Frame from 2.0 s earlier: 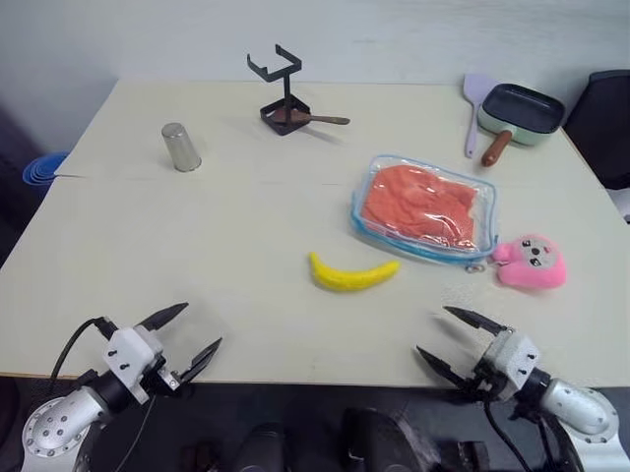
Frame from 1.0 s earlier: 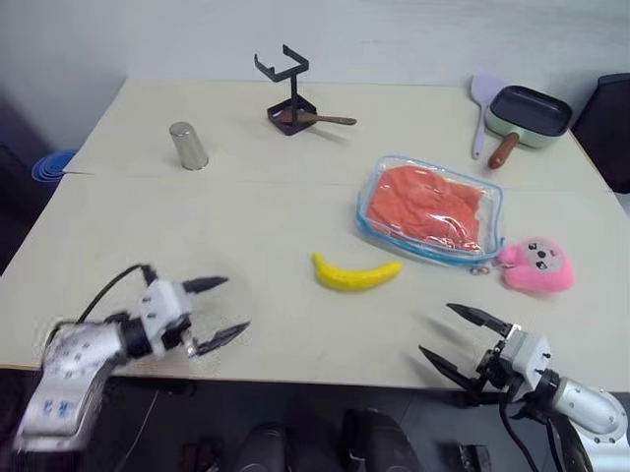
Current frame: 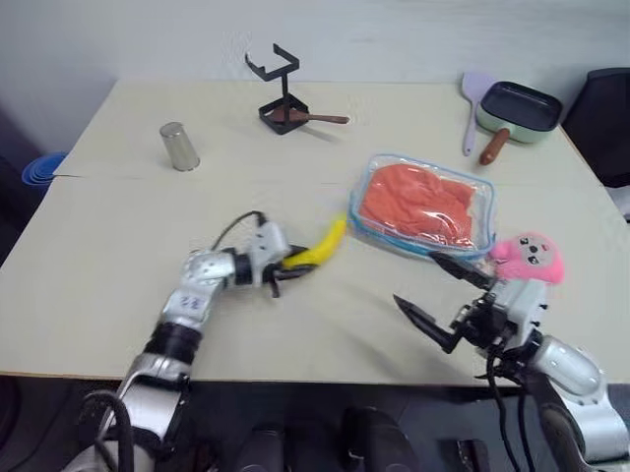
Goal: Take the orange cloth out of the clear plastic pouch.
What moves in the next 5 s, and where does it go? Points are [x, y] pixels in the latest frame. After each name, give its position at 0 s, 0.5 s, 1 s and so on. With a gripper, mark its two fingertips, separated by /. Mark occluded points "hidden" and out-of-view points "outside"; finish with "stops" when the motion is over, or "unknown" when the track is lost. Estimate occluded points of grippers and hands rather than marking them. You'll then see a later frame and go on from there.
yellow banana: [315, 250] [131, 285] [128, 301] stops
clear plastic pouch with blue trim: [426, 209] [426, 209] [426, 209] [419, 203] [378, 218] [344, 232] [333, 235] [336, 239] [336, 240] [333, 240] [329, 235]
orange cloth: [420, 206] [420, 206] [420, 206] [412, 200] [372, 216] [338, 231] [329, 233] [331, 236] [332, 237] [329, 237] [326, 232]
pink plush keychain: [532, 263] [532, 263] [525, 258] [525, 258] [499, 261] [474, 270] [457, 270] [378, 296] [366, 305] [367, 302] [336, 299]
left gripper: [311, 250]/[318, 265] [124, 277]/[151, 287] [172, 250]/[202, 291] [245, 261]/[266, 310] [236, 270]/[257, 318] [227, 280]/[249, 326] [237, 277]/[256, 324] [247, 278]/[265, 325] [285, 282]/[302, 324] [349, 279]/[366, 315] [337, 289]/[345, 302]
right gripper: [428, 254]/[393, 294] [372, 275]/[357, 325] [417, 223]/[394, 262] [393, 231]/[389, 238] [421, 231]/[410, 249] [470, 225]/[449, 257] [463, 272]/[458, 288] [386, 295]/[381, 311] [385, 281]/[383, 318] [396, 248]/[399, 287] [388, 256]/[390, 266]

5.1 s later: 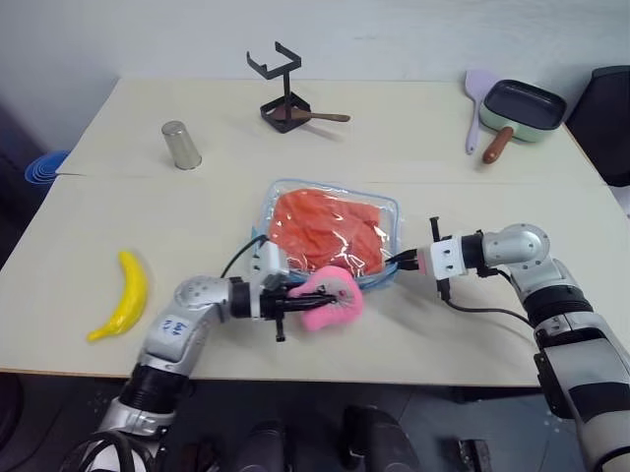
clear plastic pouch with blue trim: [328, 234] [332, 241] [337, 242] [352, 240] [360, 239] [360, 239] [361, 239] [362, 238] [361, 237] [353, 234] [357, 229]
orange cloth: [325, 231] [327, 236] [331, 238] [344, 237] [352, 236] [352, 236] [353, 236] [354, 235] [354, 233] [347, 230] [349, 223]
pink plush keychain: [328, 298] [210, 282] [211, 281] [237, 278] [252, 276] [252, 276] [254, 278] [257, 280] [258, 285] [257, 284] [260, 280]
left gripper: [331, 292]/[337, 299] [211, 275]/[218, 280] [202, 252]/[222, 286] [273, 233]/[281, 279] [321, 251]/[321, 272] [327, 261]/[324, 280] [332, 265]/[328, 284] [335, 271]/[334, 276] [336, 263]/[338, 268] [336, 257]/[337, 262] [336, 242]/[337, 247]
right gripper: [385, 260]/[387, 263] [395, 259]/[397, 262] [427, 263]/[430, 307] [428, 290]/[422, 344] [424, 304]/[411, 358] [428, 305]/[413, 358] [424, 306]/[409, 358] [406, 301]/[391, 351] [361, 263]/[338, 305] [355, 241]/[325, 275] [358, 262]/[332, 300]

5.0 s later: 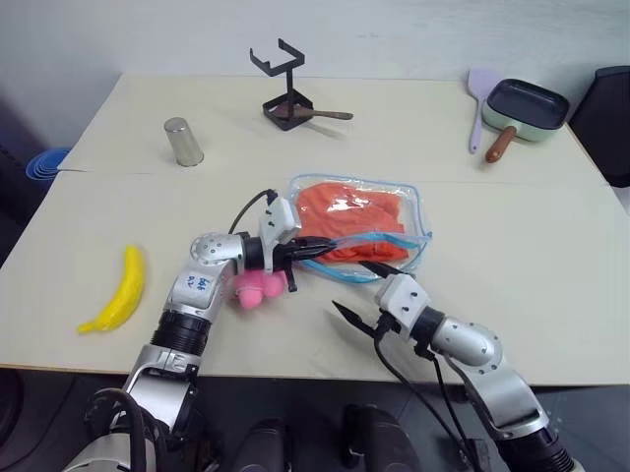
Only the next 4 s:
orange cloth: [349, 223] [349, 223] [348, 227] [345, 228] [344, 225] [367, 251] [392, 284] [455, 287] [498, 262]
right gripper: [358, 262]/[332, 300] [358, 244]/[331, 265] [366, 237]/[334, 265] [360, 235]/[327, 267] [323, 244]/[317, 250] [369, 268]/[364, 274] [423, 297]/[418, 304] [484, 292]/[478, 299] [497, 286]/[488, 298]

